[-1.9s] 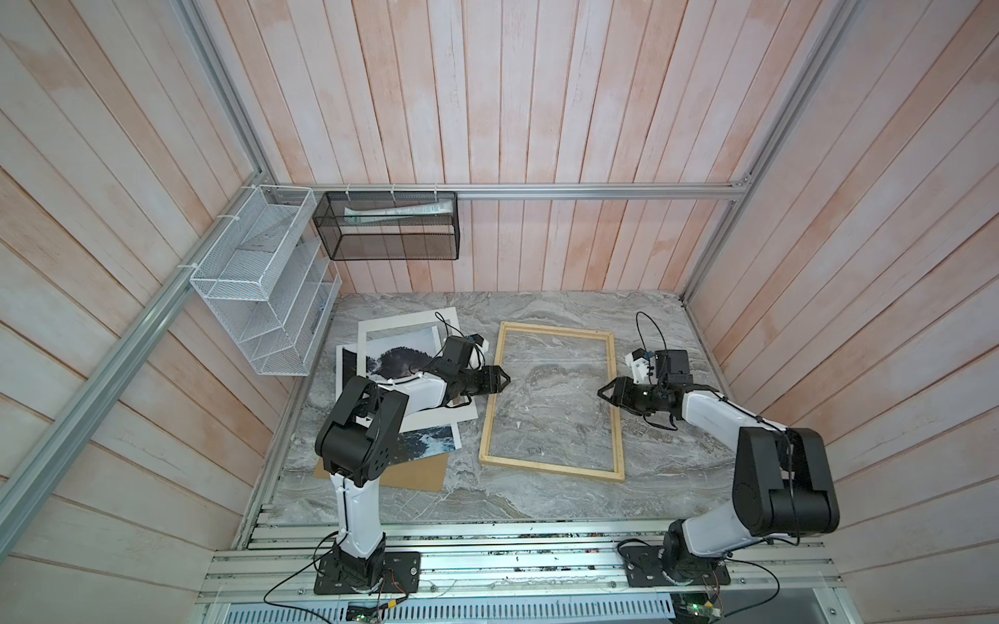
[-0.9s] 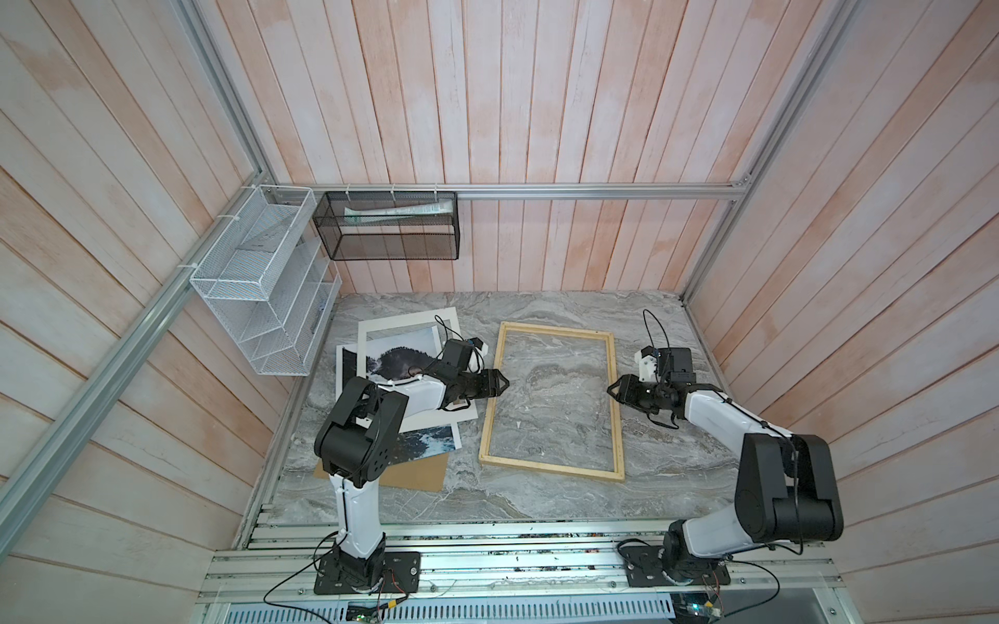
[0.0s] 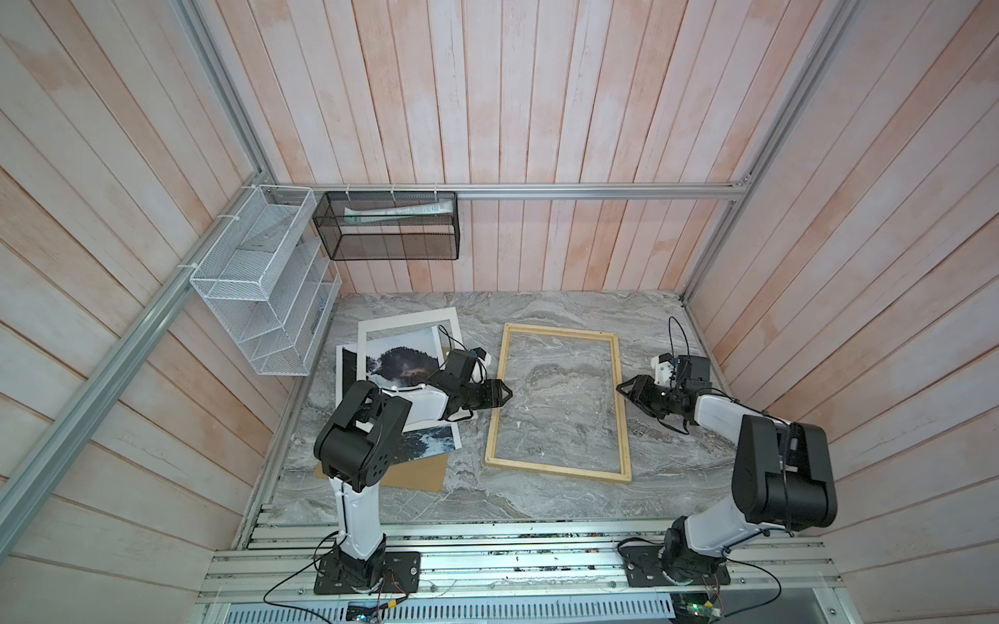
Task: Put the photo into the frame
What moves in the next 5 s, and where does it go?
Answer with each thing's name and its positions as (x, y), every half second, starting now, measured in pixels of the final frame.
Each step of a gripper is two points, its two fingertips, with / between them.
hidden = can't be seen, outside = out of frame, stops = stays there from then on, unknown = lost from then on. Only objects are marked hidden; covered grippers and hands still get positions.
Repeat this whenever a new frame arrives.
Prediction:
robot's left gripper: (495, 397)/(513, 394) (500, 401)/(517, 399) (493, 395)/(513, 393) (463, 387)/(486, 382) (435, 406)/(458, 398) (421, 410)/(444, 400) (420, 415)/(444, 405) (422, 413)/(446, 404) (429, 410)/(451, 402) stops
robot's right gripper: (619, 388)/(630, 397) (616, 388)/(626, 397) (618, 385)/(628, 394) (605, 388)/(616, 397) (560, 373)/(570, 378) (508, 379)/(518, 382) (479, 378)/(489, 380) (470, 387)/(481, 388) stops

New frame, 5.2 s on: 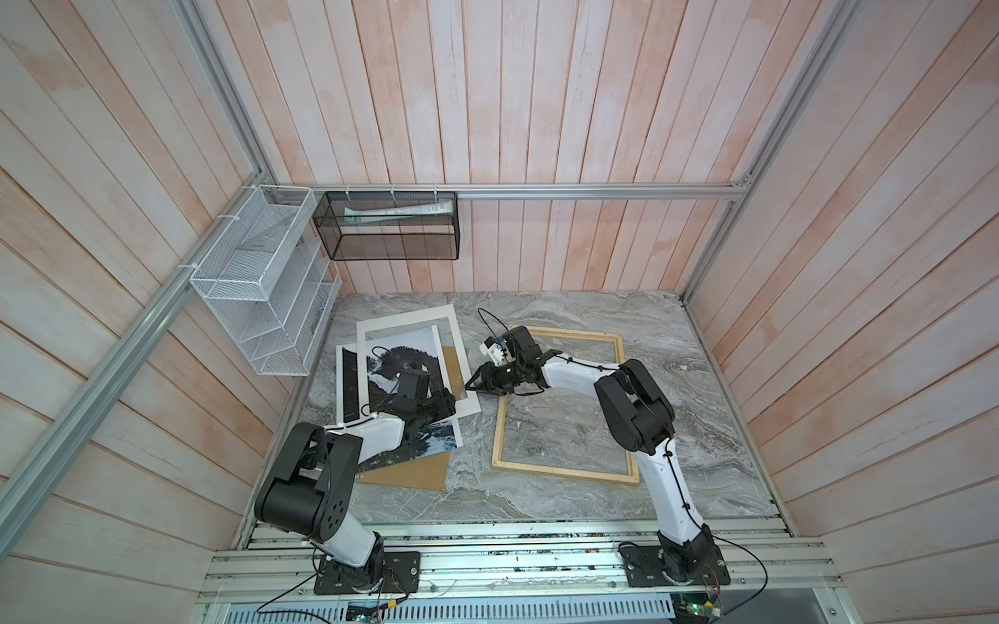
white mat border: (412, 367) (413, 366) (413, 365) (414, 365) (414, 365) (414, 366) (414, 368) (414, 367) (419, 367) (426, 368) (433, 368)

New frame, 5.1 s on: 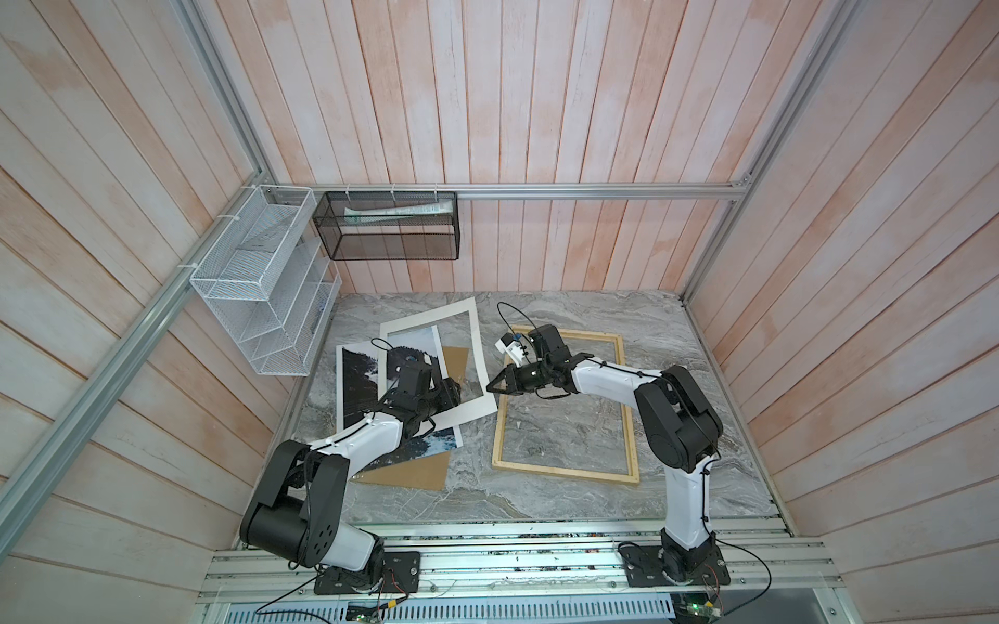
white mat border: (434, 368) (460, 370) (485, 365) (493, 363) (497, 362) (498, 361) (499, 360) (504, 361) (526, 370) (548, 379) (565, 387)
robot's left gripper: (438, 396)/(460, 387) (445, 399)/(467, 391) (437, 403)/(460, 395) (426, 410)/(450, 402) (439, 404)/(460, 396) (440, 394)/(460, 387) (444, 388)/(457, 384) (450, 386)/(455, 385) (458, 389)/(459, 388) (493, 406)/(494, 406) (506, 418)/(507, 418)
robot's right gripper: (487, 388)/(487, 388) (517, 399)/(517, 399) (540, 394)/(540, 394) (549, 400)/(549, 400) (549, 397)/(550, 397) (550, 397)/(550, 397) (550, 397)/(551, 397) (550, 395)/(551, 395) (557, 388)/(557, 388) (596, 408)/(596, 408) (623, 421)/(638, 429)

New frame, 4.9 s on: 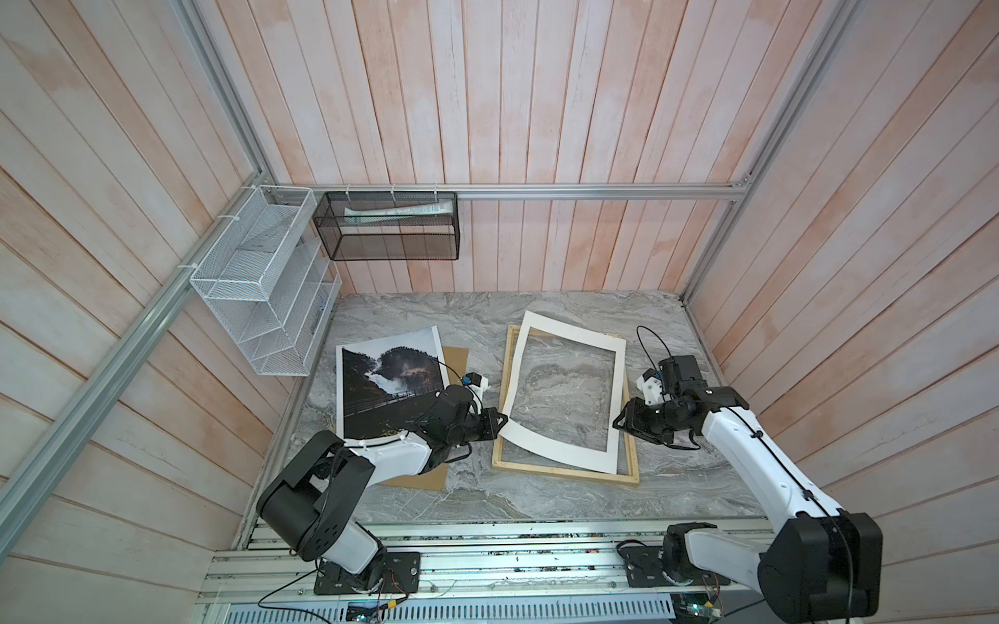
robot's left gripper: (506, 419)/(507, 419) (507, 426)/(507, 426) (508, 429)/(509, 429) (514, 431)/(515, 431) (513, 432)/(518, 431) (504, 435)/(520, 431) (501, 430)/(519, 427) (500, 421)/(519, 418) (491, 402)/(510, 400) (499, 409)/(517, 407) (504, 410)/(521, 407)
robot's right gripper: (615, 424)/(629, 430) (638, 401)/(653, 412) (634, 384)/(647, 394) (627, 393)/(640, 403) (625, 392)/(638, 402) (623, 394)/(636, 403) (622, 395)/(634, 404) (622, 395)/(634, 405) (621, 400)/(633, 410) (617, 398)/(630, 406) (618, 390)/(630, 397)

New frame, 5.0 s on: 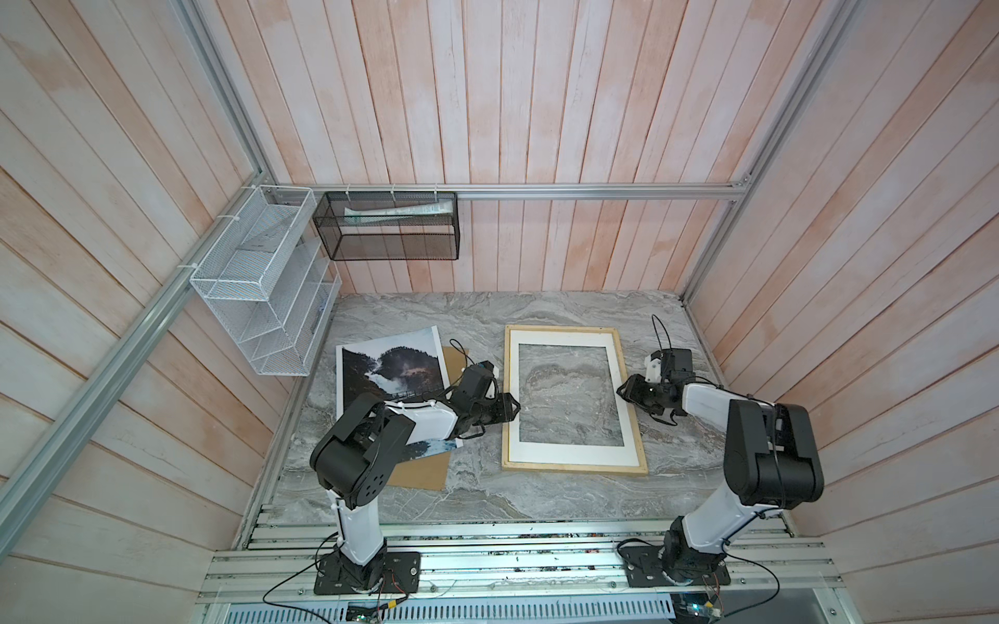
robot's left gripper: (504, 410)/(521, 407) (496, 405)/(515, 404) (468, 398)/(490, 397) (449, 407)/(471, 406) (447, 409)/(465, 408) (450, 410)/(459, 409) (441, 414)/(460, 414) (438, 420)/(458, 423) (441, 424)/(453, 426) stops

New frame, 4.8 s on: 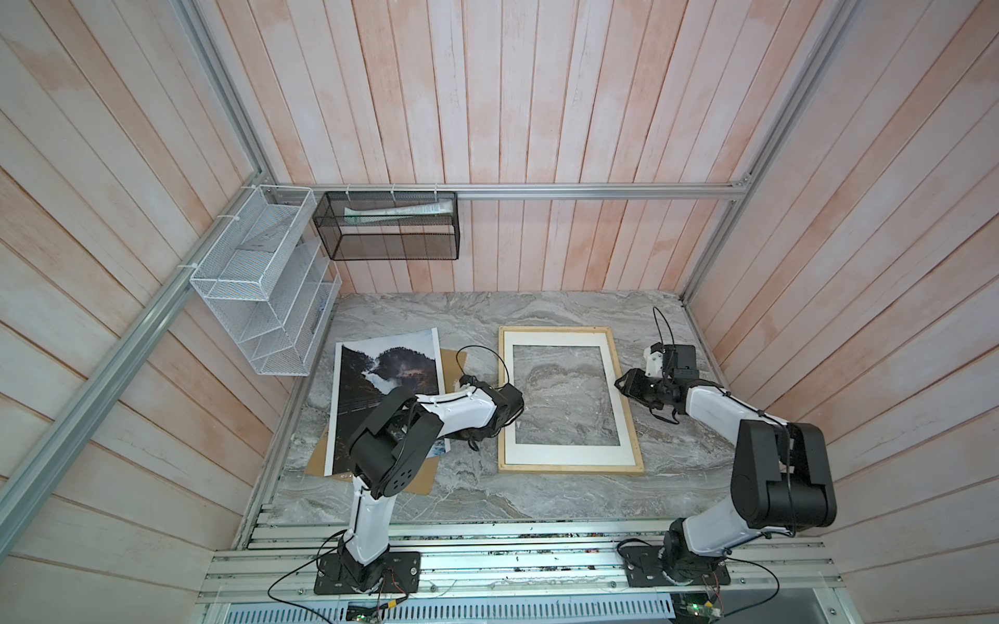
waterfall photo print: (387, 398) (400, 388) (446, 373) (500, 339) (534, 351) (532, 381) (530, 389) (534, 390) stops
robot's left gripper: (446, 426)/(446, 426) (454, 415)/(454, 415) (477, 396)/(477, 396) (535, 348)/(536, 348) (531, 337)/(532, 337) (479, 390)/(481, 390) (472, 406)/(475, 406) (472, 409)/(480, 409) (466, 410)/(483, 409) (471, 414)/(487, 412) (479, 409)/(494, 407)
robot's right gripper: (617, 383)/(630, 390) (617, 386)/(630, 392) (617, 385)/(630, 392) (617, 383)/(630, 390) (620, 379)/(633, 386) (619, 381)/(632, 388) (613, 378)/(626, 385) (597, 383)/(610, 390) (595, 386)/(607, 392) (582, 391)/(595, 397) (568, 393)/(581, 398)

